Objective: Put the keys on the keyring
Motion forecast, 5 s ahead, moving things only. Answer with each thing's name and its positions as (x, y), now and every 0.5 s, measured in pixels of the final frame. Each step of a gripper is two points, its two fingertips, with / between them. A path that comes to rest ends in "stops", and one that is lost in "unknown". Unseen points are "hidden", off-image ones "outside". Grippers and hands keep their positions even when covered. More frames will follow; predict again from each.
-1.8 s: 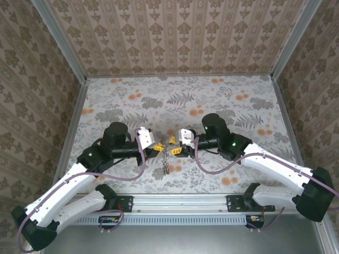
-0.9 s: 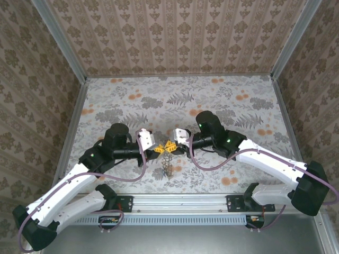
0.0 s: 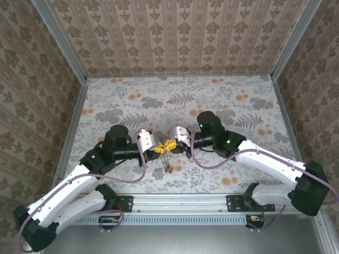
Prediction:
metal keyring with tagged keys: (166, 156) (165, 157) (165, 158) (165, 159) (165, 157) (165, 157) (167, 156) (170, 155) (172, 154) (173, 153) (173, 151)
key with black tag: hidden hidden (227, 155) (227, 155) (227, 155) (226, 153) (216, 150) (193, 146) (176, 144) stops
robot's left gripper: (164, 148)/(165, 150) (160, 149)/(160, 149) (160, 150)/(160, 150) (160, 150)/(160, 150) (161, 147)/(161, 147) (161, 148)/(161, 148) (163, 147)/(163, 147) (167, 146)/(167, 146) (168, 145)/(168, 145) (169, 143)/(169, 143) (170, 141)/(170, 141)
robot's right gripper: (164, 148)/(164, 148) (169, 148)/(170, 137) (219, 126)/(227, 128) (226, 151)/(231, 154) (223, 149)/(228, 150) (224, 149)/(224, 149) (215, 142)/(216, 142) (188, 139)/(189, 138) (172, 138)/(173, 137) stops

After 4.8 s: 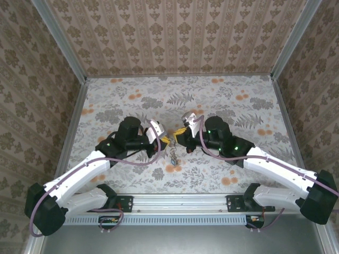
metal keyring with tagged keys: (173, 152) (173, 149) (175, 148) (175, 148) (174, 146) (174, 146) (179, 146) (177, 146) (175, 146) (179, 147) (180, 149)
key with black tag: (175, 142) (174, 141) (174, 140) (175, 137) (176, 135) (177, 134) (176, 132) (177, 134) (177, 135) (178, 137) (179, 139)
robot's left gripper: (169, 142)/(169, 142) (171, 141)/(171, 141) (173, 139)/(173, 140) stops
robot's right gripper: (174, 135)/(174, 134) (172, 136)/(173, 136) (172, 135)/(172, 135) (175, 132)/(175, 131) (177, 131)/(177, 131) (178, 132)/(180, 130) (182, 132)/(187, 128) (184, 141)/(189, 134) (178, 143)/(183, 133) (180, 138)/(181, 136) (182, 140)/(186, 133)

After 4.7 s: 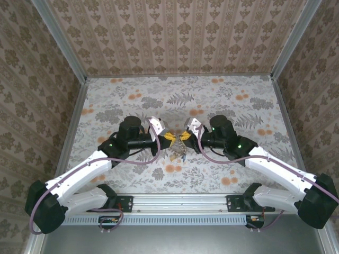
metal keyring with tagged keys: (179, 147) (180, 151) (180, 152) (180, 153) (181, 153) (180, 154) stops
key with black tag: (179, 137) (179, 141) (178, 139) (178, 138) (182, 141) (182, 143) (183, 145) (183, 147) (184, 149) (185, 149) (185, 145)
robot's left gripper: (175, 139)/(175, 139) (176, 141)/(176, 141) (177, 143)/(177, 143) (178, 144)/(178, 144) (179, 145)/(179, 145) (179, 146)/(179, 146) (180, 148)/(180, 148) (180, 145)/(180, 149) (181, 145)/(181, 150) (183, 145)/(183, 149) (183, 146)/(183, 146)
robot's right gripper: (181, 138)/(182, 136) (185, 137)/(187, 130) (181, 140)/(182, 137) (184, 141)/(184, 137) (185, 144)/(185, 139) (182, 146)/(182, 143) (181, 148)/(181, 145) (183, 146)/(183, 145) (185, 147)/(185, 147) stops

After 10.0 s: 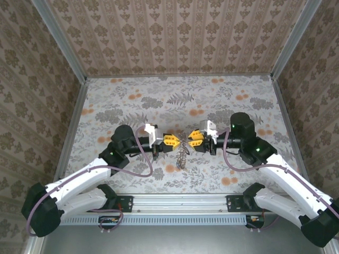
metal keyring with tagged keys: (182, 151) (182, 152) (181, 153) (180, 154) (180, 155) (184, 156) (186, 157) (187, 157) (186, 155) stops
robot's left gripper: (179, 142)/(179, 142) (180, 143)/(180, 143) (181, 143)/(181, 143) (181, 142)/(181, 142) (180, 141)/(180, 145) (181, 143)/(182, 147) (185, 144)/(186, 148) (186, 146)/(186, 146) (184, 142)/(184, 142) (183, 143)/(183, 143) (184, 145)/(184, 146)
robot's right gripper: (188, 143)/(189, 138) (187, 144)/(187, 138) (185, 145)/(185, 142) (182, 145)/(182, 143) (183, 144)/(183, 144) (187, 148)/(187, 147) (187, 147)/(187, 146) (188, 146)/(189, 142) (185, 143)/(185, 141) (185, 143)/(185, 143) (188, 146)/(188, 145)

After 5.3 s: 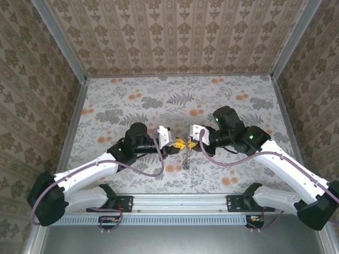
key with black tag: (189, 146) (189, 145) (189, 145) (191, 148) (190, 151) (189, 151) (190, 151) stops

